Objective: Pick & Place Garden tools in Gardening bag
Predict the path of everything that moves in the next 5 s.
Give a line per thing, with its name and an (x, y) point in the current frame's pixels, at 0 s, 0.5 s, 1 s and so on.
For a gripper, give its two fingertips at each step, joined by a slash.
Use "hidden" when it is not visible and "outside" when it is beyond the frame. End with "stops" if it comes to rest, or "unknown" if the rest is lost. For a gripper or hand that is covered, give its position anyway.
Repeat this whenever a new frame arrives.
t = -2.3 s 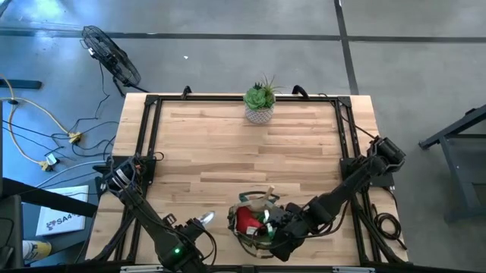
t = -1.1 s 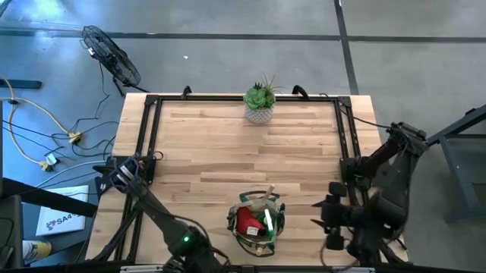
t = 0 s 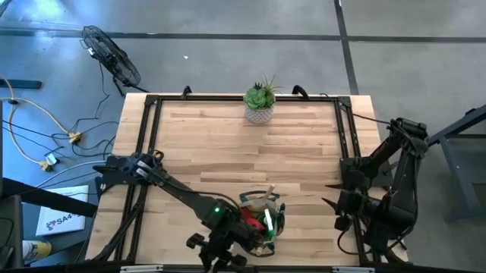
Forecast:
green canvas gardening bag: (256, 223) (256, 223) (256, 223) (256, 223) (256, 223) (256, 223) (256, 223) (256, 223) (256, 221) (258, 217) (261, 213)
wooden-handled metal trowel: hidden (219, 255) (219, 254) hidden hidden (221, 251) (219, 249) (221, 246) (224, 240) (228, 231) (234, 224)
robot's left gripper: outside (214, 263)/(218, 266) (212, 264)/(215, 266) outside (212, 271)/outside (212, 261)/(215, 264) (209, 262)/(212, 264) (212, 258)/(215, 261) (215, 255)/(218, 258) (220, 244)/(223, 246) (225, 232)/(231, 235)
robot's right gripper: (322, 197)/(325, 185) (321, 195)/(325, 184) (317, 190)/(322, 180) (317, 190)/(321, 180) (316, 189)/(320, 179) (316, 190)/(320, 180) stops

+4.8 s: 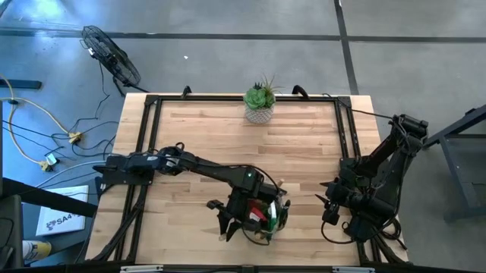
wooden-handled metal trowel: (232, 227) (238, 221) (241, 218) stops
robot's left gripper: (223, 238)/(227, 240) (227, 227)/(234, 231) (230, 223)/(238, 226) (231, 201)/(237, 205) (237, 181)/(238, 184) (233, 177)/(233, 177) (190, 119)/(190, 119) (169, 119)/(169, 119) (179, 153)/(179, 153) (183, 168)/(183, 168) (189, 175)/(189, 175)
robot's right gripper: (316, 193)/(320, 183) (316, 194)/(319, 184) (316, 194)/(319, 184) (313, 196)/(315, 185) (309, 193)/(311, 186) (307, 181)/(307, 181) (348, 125)/(348, 125) (337, 157)/(337, 157) (329, 181)/(328, 181) (321, 189)/(321, 188) (316, 185)/(316, 185)

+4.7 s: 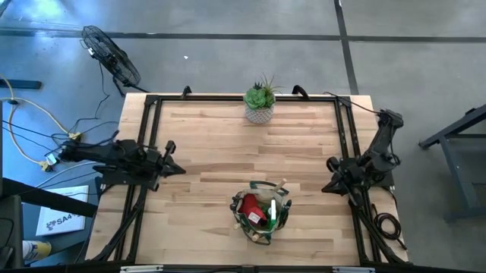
robot's right gripper: (322, 190)/(322, 190) (314, 184)/(314, 183) (309, 179)/(309, 179) stops

